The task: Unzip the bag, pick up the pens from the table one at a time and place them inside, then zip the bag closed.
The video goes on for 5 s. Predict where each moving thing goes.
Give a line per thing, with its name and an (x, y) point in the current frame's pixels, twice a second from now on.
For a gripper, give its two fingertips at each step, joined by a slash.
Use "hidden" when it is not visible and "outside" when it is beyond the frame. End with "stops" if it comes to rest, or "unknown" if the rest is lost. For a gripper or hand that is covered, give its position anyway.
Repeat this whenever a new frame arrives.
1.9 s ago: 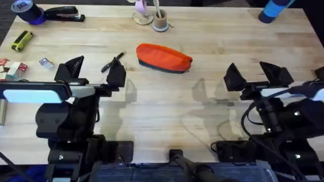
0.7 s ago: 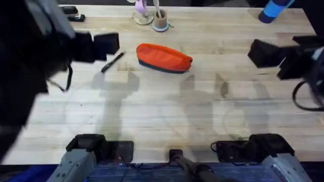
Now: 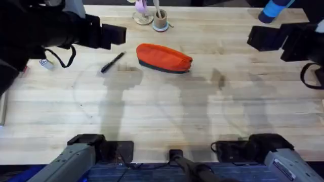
robot's left gripper: (87, 26)/(118, 32) (107, 20)/(126, 47) (127, 27)/(135, 53) (131, 31)/(138, 55) (141, 32)/(147, 54) (145, 40)/(147, 52) (146, 46)/(147, 46) stops
robot's right gripper: (255, 29)/(290, 27) (255, 29)/(290, 27) (255, 29)/(290, 27) (255, 29)/(290, 27) (255, 29)/(290, 27) (255, 29)/(290, 27) (255, 28)/(288, 29) (231, 41)/(250, 51) (215, 52)/(233, 59) (207, 53)/(223, 66) (182, 55)/(200, 65)

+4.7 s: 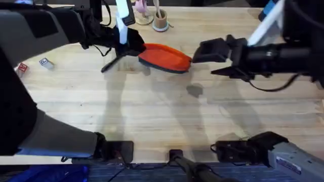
robot's right gripper: (195, 58)/(212, 70) (179, 56)/(198, 67) (170, 58)/(189, 69) (175, 57)/(186, 63) (182, 59)/(182, 60) (180, 61)/(180, 62) (180, 60)/(180, 60) (181, 57)/(181, 57) (183, 52)/(183, 52) (184, 49)/(184, 49) (158, 42)/(158, 42)

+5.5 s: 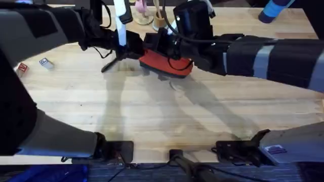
robot's left gripper: (148, 50)/(148, 50) (148, 50)/(148, 50) (149, 50)/(149, 50) (148, 47)/(150, 52) (148, 41)/(152, 62) (135, 37)/(144, 63) (126, 39)/(138, 68) stops
robot's right gripper: (146, 44)/(146, 44) (143, 44)/(143, 44) (137, 46)/(159, 45) (153, 39)/(177, 36) (157, 44)/(180, 37) (161, 43)/(184, 29) (176, 35)/(176, 35) (176, 44)/(176, 44) (173, 55)/(173, 55) (170, 58)/(170, 58) (170, 62)/(170, 62)

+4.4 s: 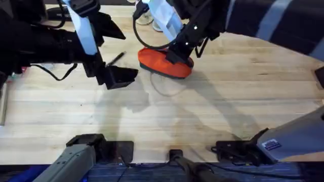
robot's left gripper: (126, 39)/(138, 68) (126, 39)/(138, 68) (126, 39)/(138, 68) (126, 39)/(138, 68) (126, 39)/(138, 68) (121, 40)/(134, 68) (99, 32)/(120, 55) (95, 37)/(117, 53) (92, 42)/(113, 57) (98, 49)/(116, 63) (103, 56)/(120, 69)
robot's right gripper: (171, 57)/(171, 57) (170, 62)/(170, 62) (165, 70)/(175, 53) (165, 71)/(175, 53) (166, 72)/(177, 54) (167, 57)/(182, 37) (170, 48)/(191, 27) (172, 49)/(192, 29) stops

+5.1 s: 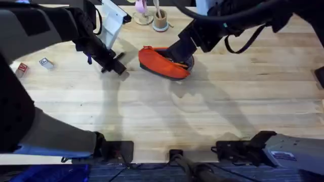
black pen: (113, 62) (113, 62) (113, 62) (113, 62) (114, 63) (118, 63) (124, 61) (124, 48) (130, 32) (153, 41) (177, 50)
robot's left gripper: (104, 56)/(120, 69) (106, 56)/(121, 69) (107, 58)/(121, 70) (109, 60)/(122, 70) (118, 63)/(120, 64) (119, 63)/(119, 63) (126, 60)/(126, 60) (127, 47)/(127, 47) (132, 32)/(132, 32) (165, 32)/(165, 32) (188, 50)/(188, 50)
robot's right gripper: (171, 49)/(192, 29) (171, 49)/(192, 29) (172, 49)/(192, 29) (171, 49)/(192, 29) (172, 49)/(192, 29) (172, 48)/(193, 28) (186, 54)/(209, 31) (191, 55)/(215, 31) (191, 55)/(215, 31) (219, 69)/(247, 44) (234, 68)/(266, 41)

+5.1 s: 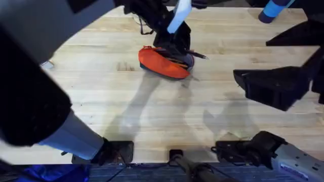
black pen: (181, 52) (177, 57) (173, 58) (170, 59) stops
robot's left gripper: (190, 52)/(190, 52) (186, 58)/(186, 58) (183, 58)/(183, 58) (173, 57)/(173, 57) (169, 53)/(169, 65) (168, 50)/(168, 69) (145, 22)/(150, 47) (126, 25)/(130, 49) (109, 27)/(113, 53) (114, 42)/(119, 65) (111, 43)/(118, 64)
robot's right gripper: (235, 67)/(267, 40) (236, 66)/(269, 39) (238, 63)/(273, 37) (238, 63)/(273, 37) (238, 63)/(273, 37) (238, 63)/(273, 37) (234, 62)/(269, 37) (201, 53)/(229, 32) (185, 29)/(214, 9) (166, 27)/(194, 7) (164, 31)/(190, 9)

